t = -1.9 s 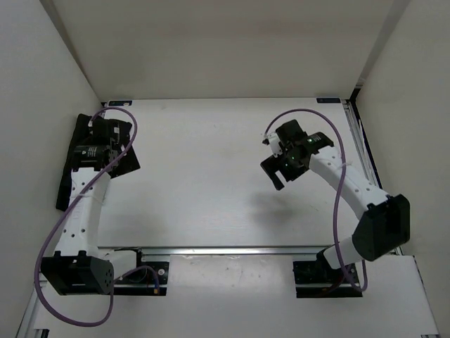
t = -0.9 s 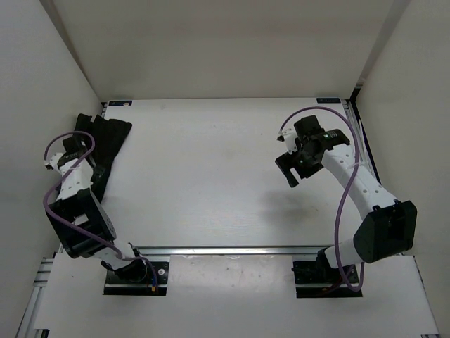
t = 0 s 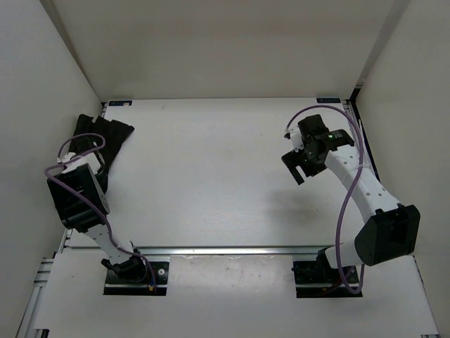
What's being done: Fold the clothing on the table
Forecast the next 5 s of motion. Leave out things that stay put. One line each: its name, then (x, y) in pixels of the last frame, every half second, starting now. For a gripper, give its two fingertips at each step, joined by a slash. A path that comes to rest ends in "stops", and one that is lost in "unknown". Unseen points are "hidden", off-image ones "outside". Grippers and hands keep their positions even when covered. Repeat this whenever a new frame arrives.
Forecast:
black pleated skirt: (94, 156) (143, 166) (192, 179) (195, 180) (195, 180) (195, 180) (195, 180) (195, 180) (201, 176) (214, 170) (228, 164)
robot's left gripper: (95, 190)/(95, 190) (173, 159)/(179, 158) (172, 154)/(197, 154) (183, 210)/(206, 213) (185, 214)/(206, 211) (188, 208)/(207, 201) (189, 209)/(208, 202) (181, 213)/(200, 204) (182, 212)/(187, 209) (176, 205)/(190, 197) (181, 203)/(195, 195)
robot's right gripper: (300, 182)/(320, 170) (302, 179)/(324, 170) (292, 171)/(313, 161) (260, 168)/(271, 154) (234, 170)/(243, 155) (241, 162)/(252, 148) (241, 165)/(251, 153) (234, 172)/(241, 160) (250, 144)/(250, 144) (287, 155)/(309, 153) (285, 116)/(303, 111)

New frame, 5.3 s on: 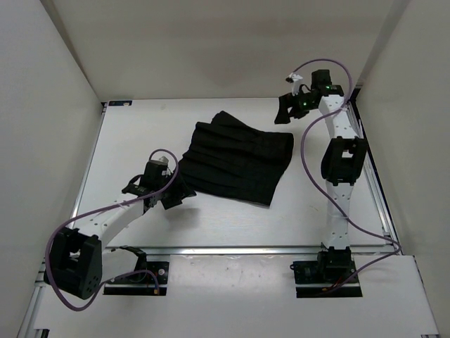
black pleated skirt: (236, 160) (236, 160) (236, 160) (234, 159) (243, 161) (250, 162) (252, 161) (252, 161) (252, 160) (235, 167) (228, 175)
robot's left gripper: (181, 201)/(195, 193) (179, 203)/(193, 194) (179, 205)/(191, 196) (178, 205)/(191, 196) (180, 206)/(192, 197) (188, 202)/(206, 194) (225, 203)/(244, 196) (232, 204)/(246, 194) (234, 192)/(237, 190) (199, 193)/(199, 192) (197, 214)/(212, 202)
robot's right gripper: (275, 123)/(288, 117) (270, 142)/(278, 137) (273, 143)/(283, 138) (278, 142)/(278, 142) (278, 133)/(278, 133) (323, 148)/(339, 156) (304, 152)/(319, 156) (297, 155)/(312, 157) (302, 152)/(317, 157) (297, 156)/(311, 161) (280, 164)/(291, 165)

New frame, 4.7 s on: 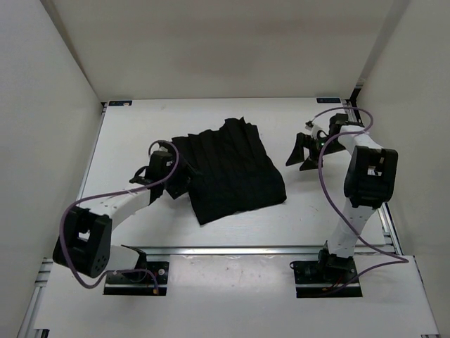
black pleated skirt: (227, 170) (229, 178) (230, 182) (234, 179) (225, 164) (224, 161) (224, 160) (225, 159) (227, 156) (230, 149) (239, 162)
robot's left gripper: (189, 189)/(203, 175) (191, 219)/(204, 205) (191, 212)/(202, 197) (200, 201)/(200, 201) (182, 158)/(202, 150) (168, 196)/(186, 188) (177, 199)/(193, 190) (188, 196)/(197, 191) (192, 195)/(192, 195) (197, 142)/(197, 142) (201, 162)/(201, 162)
robot's right gripper: (286, 165)/(299, 169) (279, 172)/(290, 173) (281, 179)/(293, 180) (282, 178)/(295, 179) (283, 181)/(295, 183) (282, 180)/(294, 182) (267, 187)/(280, 191) (264, 190)/(273, 193) (273, 192)/(273, 192) (276, 136)/(276, 136) (290, 152)/(290, 152)

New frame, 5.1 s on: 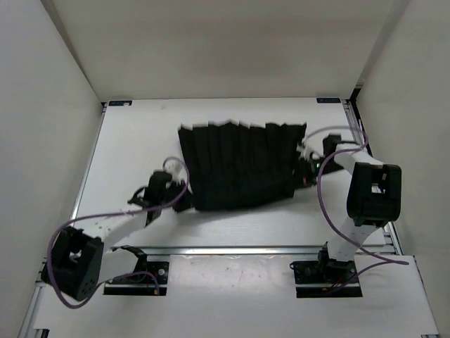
black pleated skirt: (242, 165) (237, 186) (234, 191) (234, 191) (232, 191) (230, 189) (235, 176) (225, 150) stops
robot's left gripper: (200, 203)/(200, 203) (188, 220)/(188, 220) (189, 225)/(189, 225) (190, 227)/(190, 227) (189, 227)/(189, 227) (187, 221)/(187, 221) (194, 191)/(194, 191) (172, 140)/(180, 124) (166, 120)/(179, 108) (164, 114)/(185, 111) (164, 130)/(184, 129)
robot's right gripper: (287, 189)/(287, 189) (284, 212)/(284, 212) (284, 223)/(294, 220) (279, 232)/(286, 228) (286, 223)/(286, 223) (290, 206)/(290, 206) (288, 167)/(288, 167) (284, 117)/(296, 119) (286, 134)/(298, 133) (254, 128)/(266, 122) (252, 129)/(264, 125)

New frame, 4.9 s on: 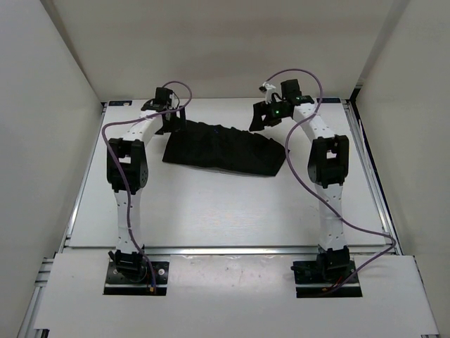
black pleated skirt: (224, 148) (224, 148) (224, 148) (224, 148) (233, 146) (253, 141) (255, 140) (255, 140) (257, 140) (258, 142) (251, 154)
robot's left gripper: (164, 133)/(183, 131) (173, 121)/(192, 122) (172, 127)/(191, 128) (171, 128)/(190, 128) (168, 126)/(187, 126) (172, 124)/(191, 124) (208, 121)/(208, 121) (212, 128)/(212, 128) (214, 131)/(217, 130) (214, 137)/(221, 135) (209, 160)/(215, 158)
robot's right gripper: (250, 130)/(262, 125) (251, 133)/(262, 130) (241, 138)/(250, 135) (245, 138)/(246, 138) (259, 128)/(259, 128) (279, 127)/(279, 127) (281, 127)/(281, 127) (282, 123)/(282, 123) (287, 121)/(287, 121) (284, 120)/(284, 120) (281, 146)/(281, 146)

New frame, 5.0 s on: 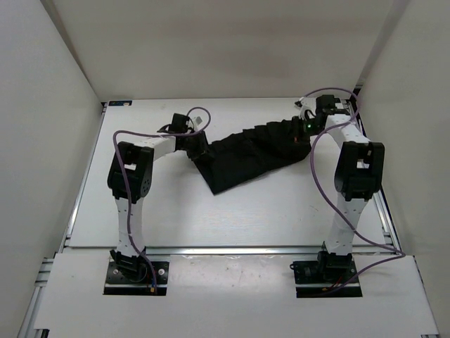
black pleated skirt: (250, 154) (250, 179) (250, 179) (251, 179) (253, 178) (253, 177) (253, 177) (254, 177) (257, 189) (262, 190) (266, 174)
robot's left gripper: (209, 160)/(215, 158) (202, 187)/(218, 184) (209, 196)/(225, 187) (209, 197)/(225, 185) (212, 196)/(227, 184) (214, 190)/(227, 180) (219, 189)/(224, 185) (221, 186)/(221, 185) (211, 186)/(212, 186) (214, 177)/(214, 177) (222, 152)/(222, 152)
robot's right gripper: (281, 146)/(281, 146) (283, 164)/(283, 164) (284, 156)/(284, 156) (285, 152)/(285, 152) (288, 150)/(288, 150) (287, 151)/(287, 151) (287, 150)/(287, 150) (288, 151)/(288, 151) (296, 176)/(296, 176) (305, 172)/(305, 172) (306, 159)/(306, 159)

